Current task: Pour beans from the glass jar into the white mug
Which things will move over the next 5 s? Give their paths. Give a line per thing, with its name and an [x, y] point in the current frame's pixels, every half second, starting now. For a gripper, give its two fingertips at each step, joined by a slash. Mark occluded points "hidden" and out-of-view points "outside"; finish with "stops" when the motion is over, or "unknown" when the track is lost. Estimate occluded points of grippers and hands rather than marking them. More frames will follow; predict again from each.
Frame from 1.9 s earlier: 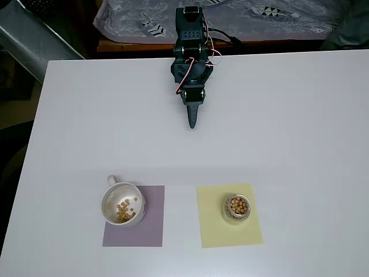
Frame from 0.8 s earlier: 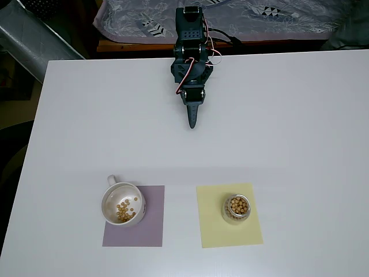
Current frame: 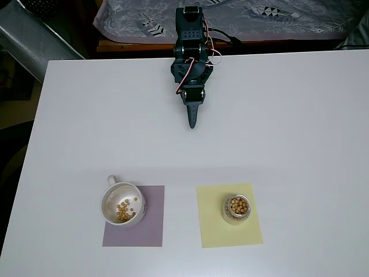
glass jar of beans: [236, 209] [236, 209] [236, 209] [236, 209] [236, 209] [236, 209] [236, 209] [236, 209] [236, 209] [232, 208] [229, 206]
gripper: [192, 129]/[192, 129] [192, 129]/[192, 129] [192, 129]/[192, 129] [192, 130]/[192, 130] [183, 126]/[192, 128] [171, 131]/[196, 132] [192, 155]/[228, 154] [211, 187]/[250, 181] [219, 209]/[256, 202] [228, 220]/[261, 213] [228, 224]/[252, 219]

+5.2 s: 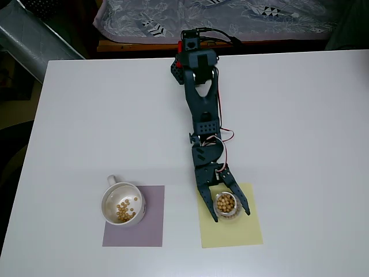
glass jar of beans: [227, 206] [204, 204] [180, 202] [156, 200] [165, 199] [160, 199] [157, 201] [155, 207] [153, 211] [149, 212] [143, 212]
gripper: [221, 222]/[245, 218] [196, 202]/[219, 200] [165, 203]/[182, 204] [152, 212]/[163, 215] [162, 211]/[171, 214] [159, 210]/[163, 214] [159, 213]/[159, 217] [159, 218]/[155, 224] [157, 220]/[148, 226] [153, 223]/[142, 229] [145, 221]/[132, 227]

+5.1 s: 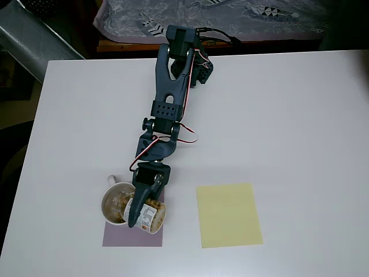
glass jar of beans: [142, 212] [145, 212] [165, 211] [187, 194] [212, 178] [225, 193] [234, 206] [232, 208] stops
gripper: [145, 221]/[132, 227] [148, 222]/[141, 230] [161, 223]/[168, 233] [184, 206]/[207, 208] [203, 191]/[226, 189] [220, 212]/[243, 208] [225, 221]/[247, 217] [215, 213]/[262, 206] [194, 172]/[244, 161] [188, 136]/[221, 123] [184, 127]/[193, 129]

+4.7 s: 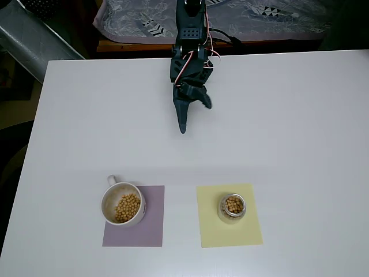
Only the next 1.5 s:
gripper: [184, 129]/[208, 121] [187, 130]/[188, 133] [189, 129]/[189, 129] [190, 129]/[190, 129]

